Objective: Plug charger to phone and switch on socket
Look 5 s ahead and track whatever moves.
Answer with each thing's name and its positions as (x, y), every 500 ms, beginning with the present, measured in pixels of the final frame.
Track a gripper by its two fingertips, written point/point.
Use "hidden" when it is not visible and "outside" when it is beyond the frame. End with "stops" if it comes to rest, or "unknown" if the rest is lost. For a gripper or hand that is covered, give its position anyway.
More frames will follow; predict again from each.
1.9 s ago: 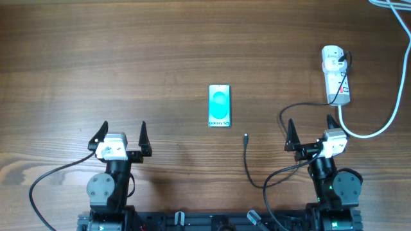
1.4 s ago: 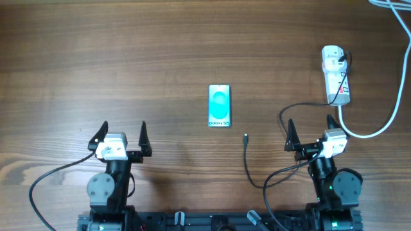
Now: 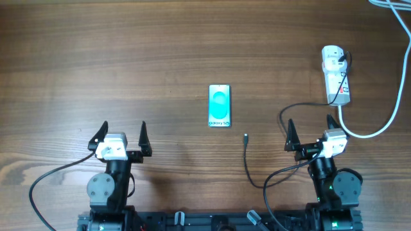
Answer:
robot's left gripper: (107, 123)/(143, 123) (107, 123)/(143, 123) (120, 120)/(154, 126) (109, 105)/(149, 116) (113, 85)/(150, 85) (169, 75)/(205, 71) (203, 85)/(235, 82) (205, 89)/(234, 86) (206, 98)/(235, 99) (205, 104)/(233, 105) (209, 104)/(230, 105)

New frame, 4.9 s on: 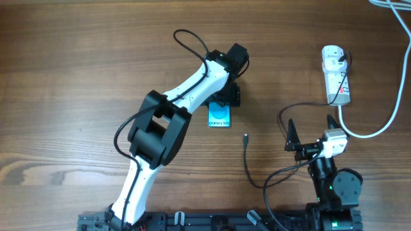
phone with turquoise screen: (220, 106) (219, 107) (220, 107) (218, 108) (217, 78) (214, 55) stops
robot's left gripper: (208, 104)/(231, 105) (209, 108)/(231, 109) (206, 98)/(236, 99) (210, 106)/(229, 107) (211, 96)/(231, 92) (211, 60)/(213, 39) stops
robot's right gripper: (291, 120)/(327, 116) (291, 120)/(327, 116) (291, 120)/(327, 116) (291, 120)/(327, 116) (291, 120)/(327, 116) (291, 120)/(327, 116) (291, 120)/(327, 116) (291, 120)/(327, 116) (295, 117)/(315, 118) (293, 88)/(315, 78) (203, 77)/(240, 75)

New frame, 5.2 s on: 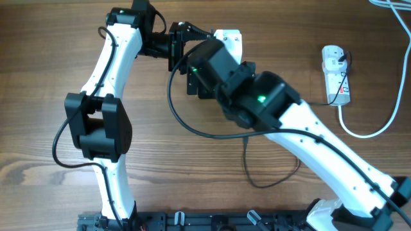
phone with turquoise screen: (212, 55) hidden hidden hidden hidden hidden hidden hidden (202, 51) (189, 64) (186, 70)
robot's left gripper: (211, 62)/(213, 39) (211, 62)/(213, 39) (211, 62)/(213, 39) (211, 62)/(213, 39) (211, 67)/(213, 32) (211, 58)/(212, 41) (212, 55)/(212, 46) (211, 51)/(211, 50) (198, 49)/(198, 49) (181, 64)/(181, 64) (186, 69)/(186, 69)
robot's right gripper: (196, 69)/(235, 69) (206, 56)/(223, 56) (207, 55)/(217, 56) (212, 55)/(213, 55) (210, 51)/(211, 52) (222, 60)/(222, 61) (219, 58)/(219, 59) (218, 54)/(219, 61) (227, 45)/(261, 68) (228, 99)/(267, 106) (230, 111)/(267, 116)

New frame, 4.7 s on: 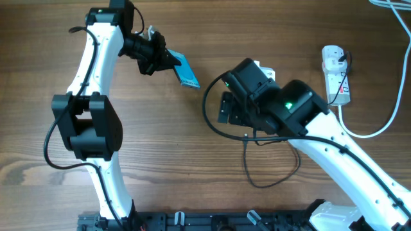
phone with turquoise screen: (184, 69) (188, 71) (189, 73) (191, 72) (193, 70) (190, 70) (189, 68) (191, 66) (194, 70) (194, 71) (198, 67)
robot's left gripper: (179, 66)/(179, 65) (186, 69)/(186, 69) (186, 69)/(186, 69) (186, 69)/(186, 69) (190, 67)/(190, 67) (183, 68)/(183, 68) (188, 61)/(189, 61) (192, 63)/(192, 63) (193, 66)/(193, 66) stops
robot's right gripper: (226, 109)/(263, 114) (237, 111)/(273, 115) (226, 95)/(261, 99) (218, 81)/(253, 86) (215, 87)/(250, 91) (235, 136)/(266, 138) (246, 135)/(272, 138) (244, 146)/(259, 149) (242, 148)/(252, 150) (245, 148)/(248, 148) (245, 146)/(246, 147)

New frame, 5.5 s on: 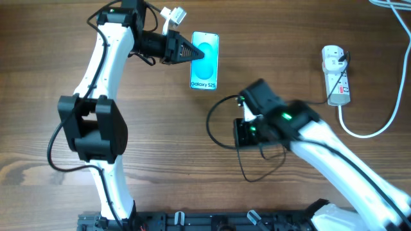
phone with turquoise screen: (204, 61) (236, 61) (242, 61) (241, 64) (241, 63) (245, 60) stops
black charger cable: (284, 131) (286, 127) (285, 119) (285, 117) (285, 120) (286, 120) stops
robot's left gripper: (203, 56)/(203, 56) (235, 56)/(235, 56) (240, 56)/(240, 56) (240, 59)/(240, 59) (240, 59)/(240, 59) (242, 55)/(242, 55) (244, 54)/(244, 54) stops
robot's right gripper: (237, 138)/(238, 138) (242, 130)/(242, 130) (238, 116)/(239, 116) (241, 111)/(242, 111) (241, 118)/(241, 118) (241, 115)/(241, 115) (240, 109)/(240, 109) stops

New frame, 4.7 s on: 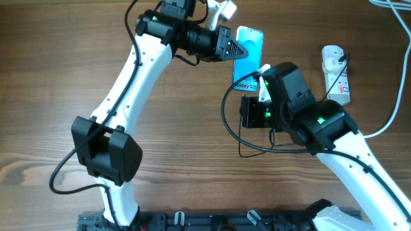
phone with turquoise screen: (248, 58) (247, 59) (247, 59) (247, 59) (247, 59) (247, 59) (246, 57) (246, 57) (228, 79) (223, 91) (221, 93)
black charger cable: (286, 117) (286, 116) (286, 116) (286, 116) (285, 116) (285, 116) (286, 115) (287, 115) (279, 124) (277, 128) (276, 128)
robot's left gripper: (246, 54)/(246, 54) (245, 55)/(246, 55) (245, 54)/(246, 54) (245, 55)/(245, 55) (245, 55)/(245, 55) (245, 55)/(245, 55) (245, 54)/(245, 54) (244, 53)/(244, 53) (226, 70)/(226, 70) (223, 89)/(223, 89) (220, 89)/(223, 89)
robot's right gripper: (242, 110)/(242, 110) (241, 107)/(241, 107) (244, 106)/(244, 106) (241, 108)/(242, 108) (241, 107)/(241, 107) (241, 107)/(242, 107) (241, 104)/(242, 104) (241, 93)/(247, 93) (226, 113)/(256, 112) stops

